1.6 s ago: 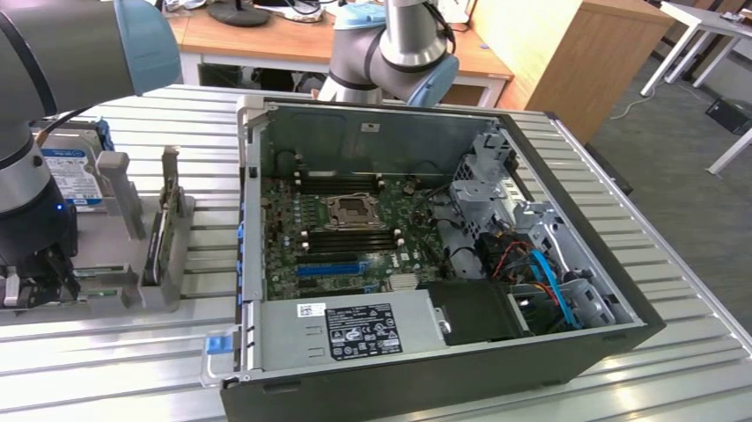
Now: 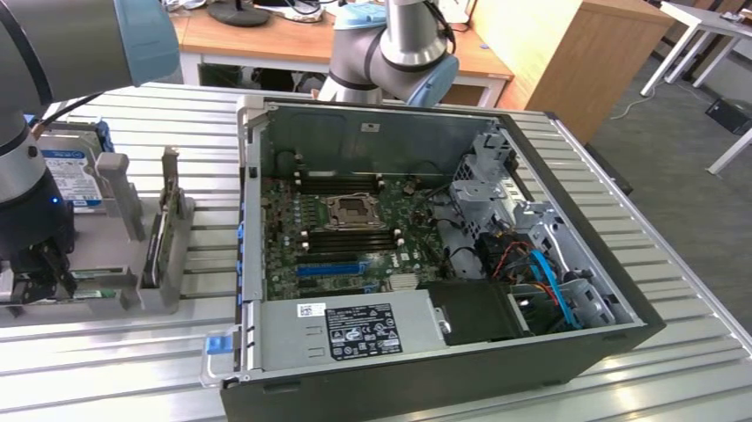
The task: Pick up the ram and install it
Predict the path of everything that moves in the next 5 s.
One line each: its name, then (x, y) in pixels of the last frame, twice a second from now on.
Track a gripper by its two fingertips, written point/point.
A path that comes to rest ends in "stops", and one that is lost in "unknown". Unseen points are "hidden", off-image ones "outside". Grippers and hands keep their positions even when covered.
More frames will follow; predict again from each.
green RAM stick: (46, 297) (46, 297) (46, 297) (45, 296) (45, 295) (44, 295) (43, 292) (41, 290) (38, 286) (36, 283) (34, 279)
black two-finger gripper: (62, 297)/(65, 292) (62, 297)/(65, 292) (62, 297)/(65, 292) (62, 297)/(65, 292) (62, 296)/(65, 292) (62, 295)/(64, 290) (59, 292)/(62, 288) (57, 290)/(60, 285) (55, 286)/(57, 281) (52, 282)/(55, 278) (49, 279)/(52, 274)

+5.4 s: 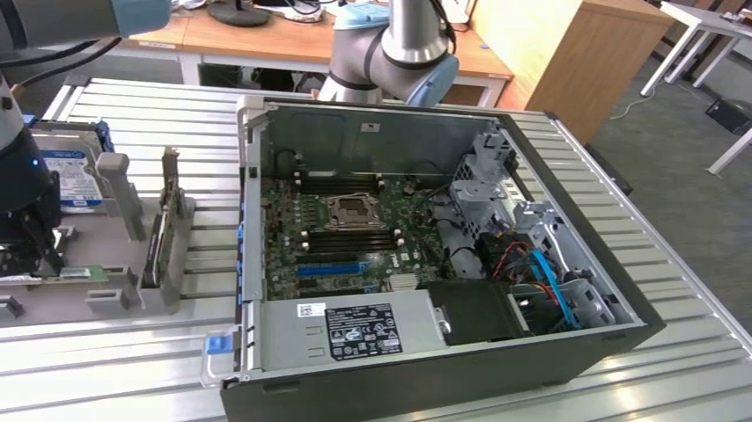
green RAM stick: (32, 277) (29, 273) (25, 269) (22, 264) (18, 258) (13, 253) (9, 247) (6, 241) (4, 234) (2, 227) (0, 220)
black two-finger gripper: (47, 275)/(51, 271) (44, 271)/(47, 267) (41, 267)/(44, 263) (37, 263)/(41, 258) (34, 258)/(37, 253) (30, 252)/(34, 248) (27, 247)/(30, 243) (22, 240)/(26, 236) (18, 233)/(22, 229) (14, 226)/(17, 222) (9, 219)/(13, 215)

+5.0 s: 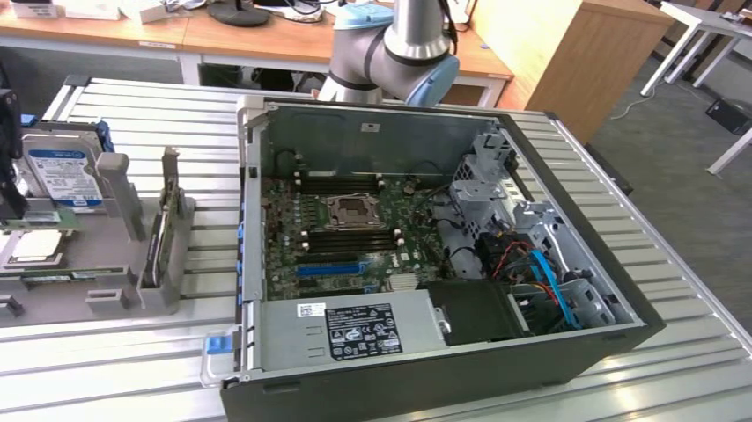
green RAM stick: (0, 220) (0, 213) (0, 206) (0, 199) (0, 193) (0, 186) (0, 180) (0, 173) (0, 167) (0, 160) (0, 154)
black two-finger gripper: (9, 219)/(13, 215) (5, 211)/(9, 207) (2, 205)/(5, 200) (0, 198)/(2, 193) outside outside outside outside outside outside outside

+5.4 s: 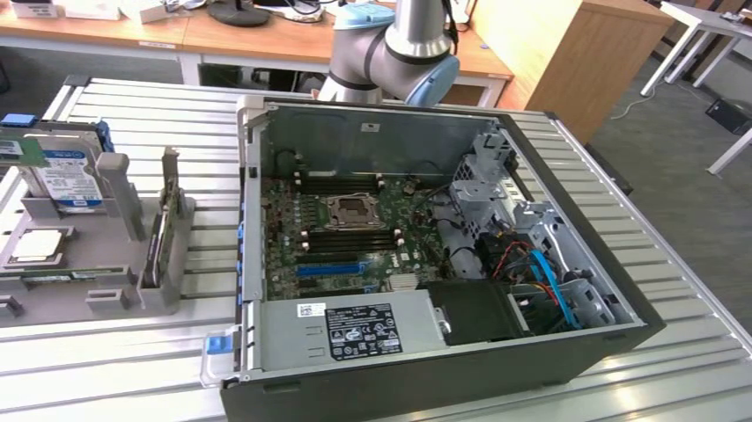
green RAM stick: (0, 149) (0, 149) (0, 150) (0, 150) (14, 150) (38, 151) (62, 151) (86, 152) (107, 153) (127, 154) (148, 154)
black two-finger gripper: outside outside outside (22, 149)/(26, 145) (37, 149)/(41, 146) (62, 150)/(66, 146) (87, 151)/(90, 147) (110, 152)/(114, 147) (131, 152)/(134, 148) (150, 152)/(153, 148) (171, 153)/(173, 148)

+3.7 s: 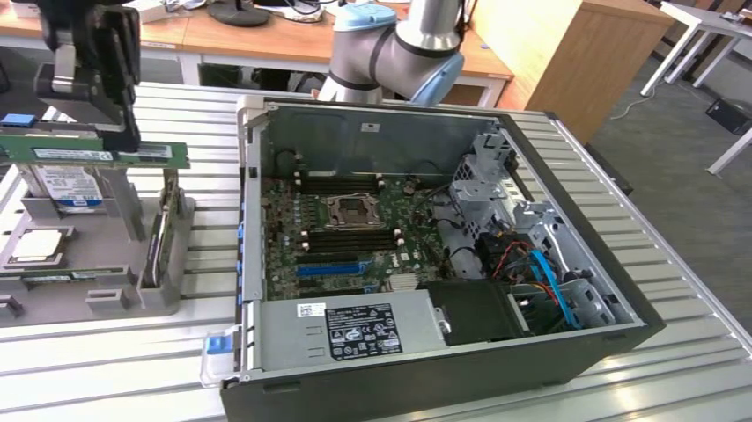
green RAM stick: (95, 152) (115, 153) (135, 154) (156, 154) (177, 154) (198, 155) (220, 155) (242, 156) (264, 156) (285, 156) (305, 157)
black two-finger gripper: (120, 152)/(123, 148) (139, 152)/(142, 148) (159, 153)/(161, 148) (180, 153)/(182, 148) (201, 154)/(202, 149) (222, 154)/(223, 150) (243, 155)/(244, 150) (267, 155)/(268, 150) (288, 155)/(290, 151) (309, 156)/(311, 151) (329, 156)/(330, 151)

